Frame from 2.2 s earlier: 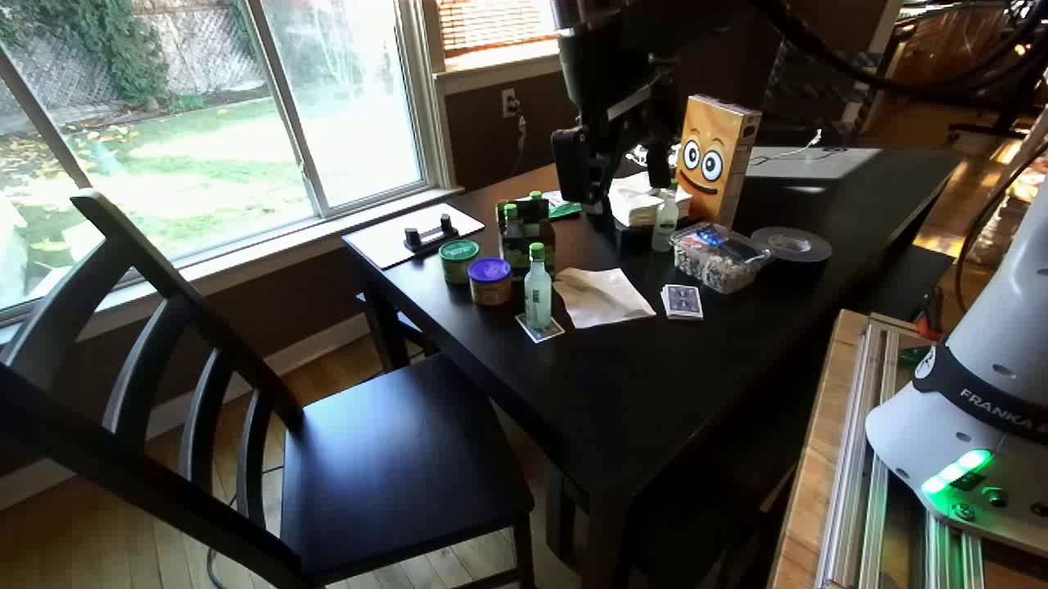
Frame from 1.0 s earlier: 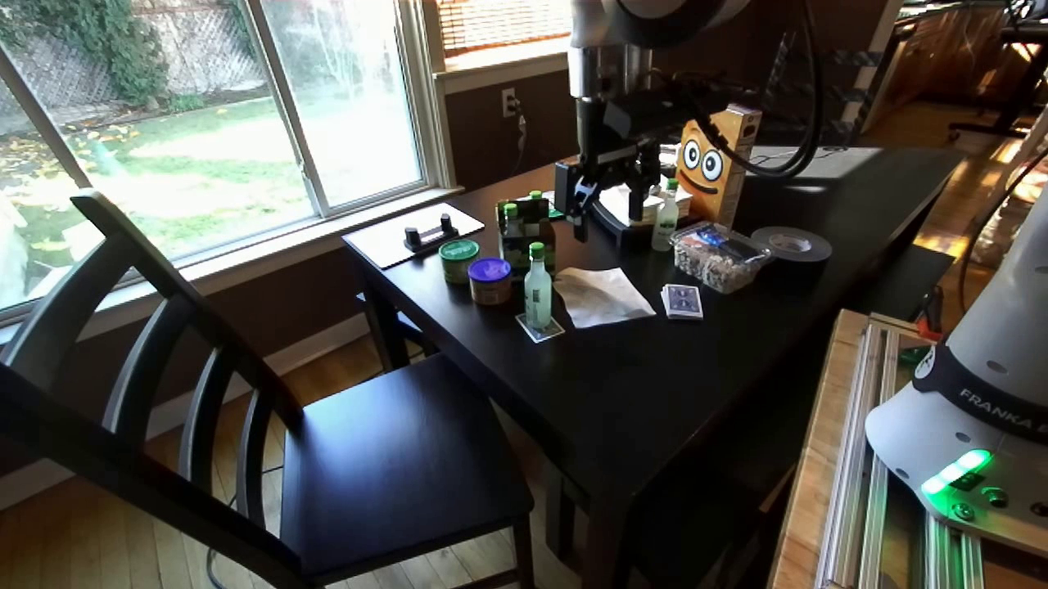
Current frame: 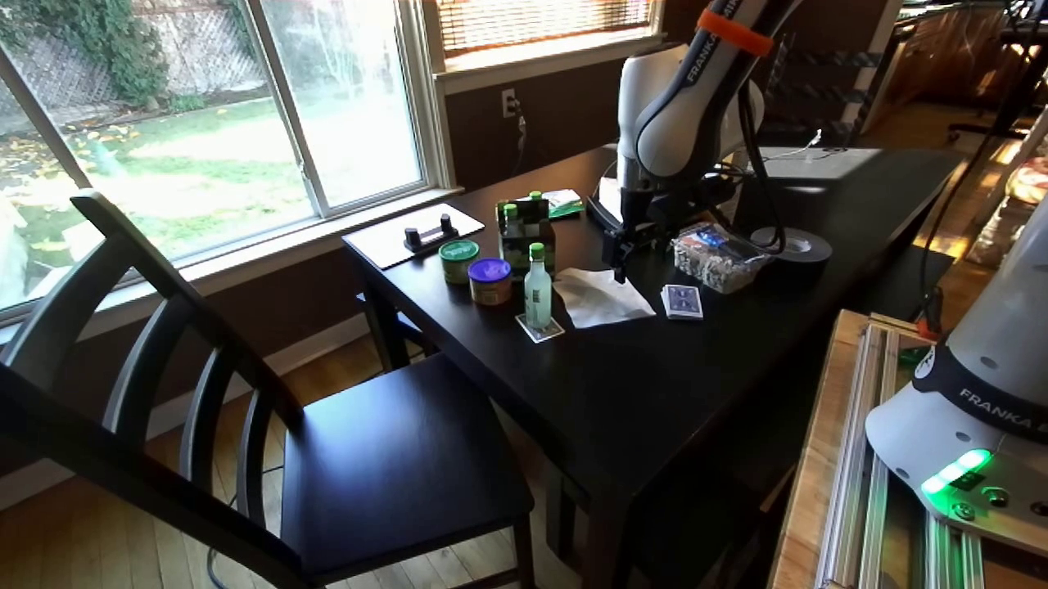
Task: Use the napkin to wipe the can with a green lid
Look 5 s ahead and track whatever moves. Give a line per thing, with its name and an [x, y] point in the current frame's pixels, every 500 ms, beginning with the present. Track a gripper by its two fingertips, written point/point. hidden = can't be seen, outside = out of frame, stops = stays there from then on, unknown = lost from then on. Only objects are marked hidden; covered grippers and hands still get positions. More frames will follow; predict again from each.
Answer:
white paper napkin: [603, 296] [603, 296] [603, 296] [603, 296] [603, 296] [601, 295] [598, 293] [594, 283] [568, 237] [540, 194] [512, 193]
gripper: [657, 262]/[621, 280] [649, 261]/[611, 276] [635, 268]/[599, 281] [636, 275]/[602, 290] [625, 279]/[593, 292] [613, 291]/[586, 301] [603, 292]/[588, 297] [598, 293]/[597, 293] [586, 243]/[585, 243] [547, 198]/[546, 198] [537, 202]/[536, 202]

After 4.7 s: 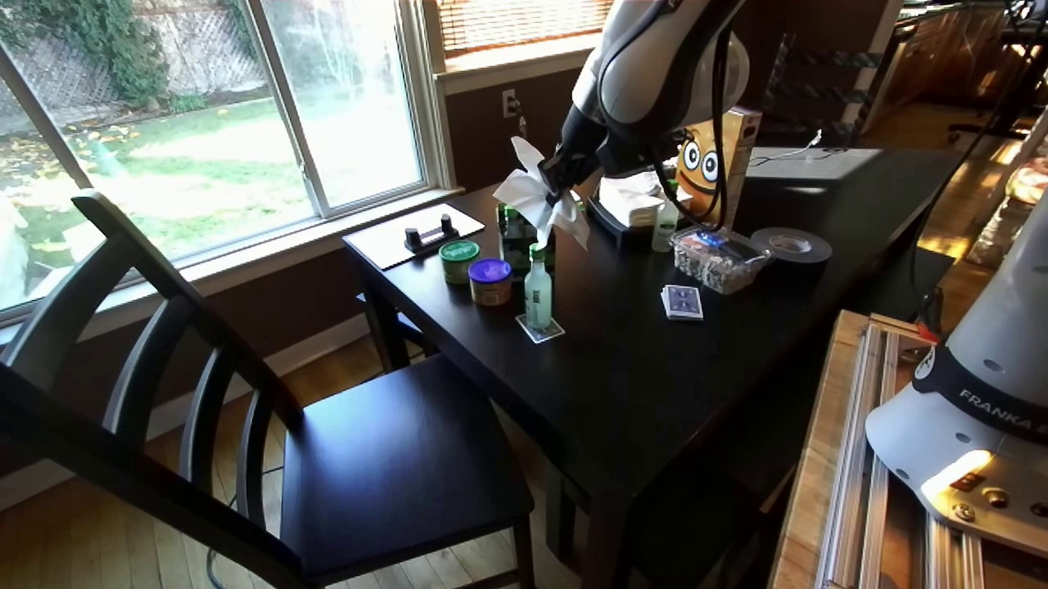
white paper napkin: [540, 195] [487, 192] [442, 198] [445, 226] [453, 239] stops
gripper: [552, 202]/[551, 203] [500, 198]/[499, 198] [463, 206]/[462, 206] [454, 228]/[454, 228] [455, 242]/[454, 242] [457, 251]/[456, 251] [472, 247]/[471, 248] [470, 244]/[470, 245] [453, 256]/[452, 257] [479, 248]/[478, 248] [463, 248]/[463, 249]

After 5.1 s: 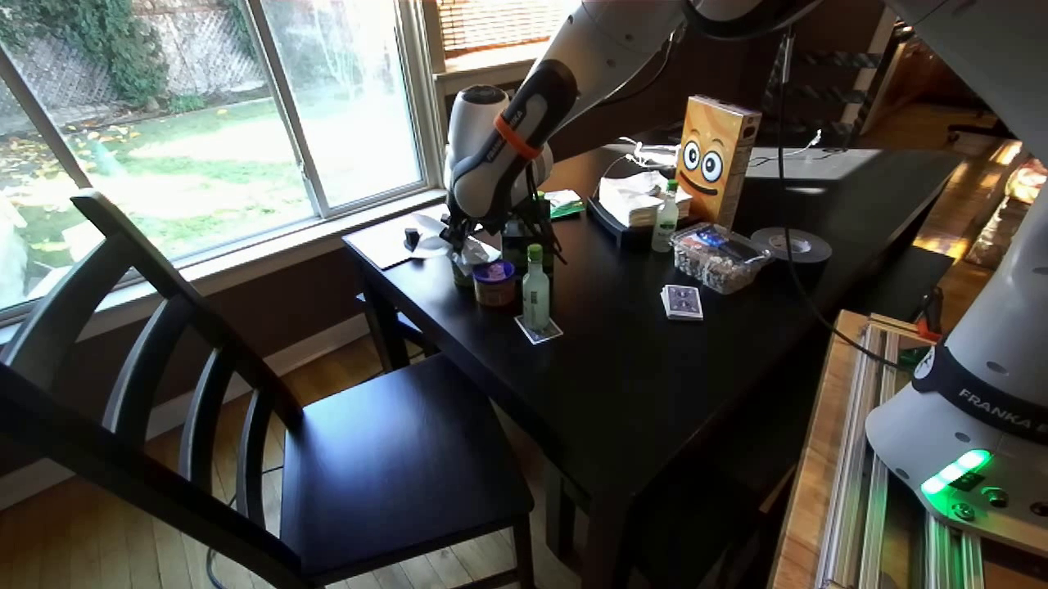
white paper napkin: [455, 240] [448, 250] [454, 245] [459, 241] [441, 252] [464, 241] [467, 219] [519, 212] [599, 238] [606, 261] [592, 275]
can with green lid: [468, 265] [464, 271] [463, 270] [462, 269] [447, 276] [455, 275] stops
gripper: [459, 249]/[458, 250] [451, 257]/[450, 258] [477, 253]/[477, 253] [463, 251]/[462, 252] [445, 263]/[444, 263] [468, 254]/[467, 254] [475, 220]/[475, 221] [523, 215]/[523, 215] [618, 242]/[618, 242] [613, 268]/[612, 269] [595, 262]/[584, 268]

